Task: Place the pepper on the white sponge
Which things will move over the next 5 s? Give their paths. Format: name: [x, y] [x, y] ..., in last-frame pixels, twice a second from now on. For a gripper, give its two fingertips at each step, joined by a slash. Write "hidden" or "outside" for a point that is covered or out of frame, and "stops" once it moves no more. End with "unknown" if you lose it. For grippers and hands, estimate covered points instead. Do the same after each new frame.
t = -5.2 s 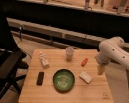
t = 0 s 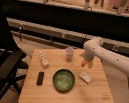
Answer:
robot's right gripper: [89, 68]/[81, 57] [88, 68]/[79, 58] [88, 67]/[78, 58] [87, 67]/[77, 59] [87, 67]/[77, 59] [87, 67]/[76, 60] [86, 67]/[76, 60] [86, 68]/[76, 60] [86, 68]/[76, 60] stops

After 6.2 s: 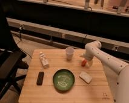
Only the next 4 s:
robot's right gripper: [89, 66]/[81, 58] [89, 66]/[81, 58] [86, 64]/[83, 61] [85, 63]/[84, 63] [85, 63]/[84, 63] [85, 63]/[84, 62] [85, 64]/[85, 64] stops

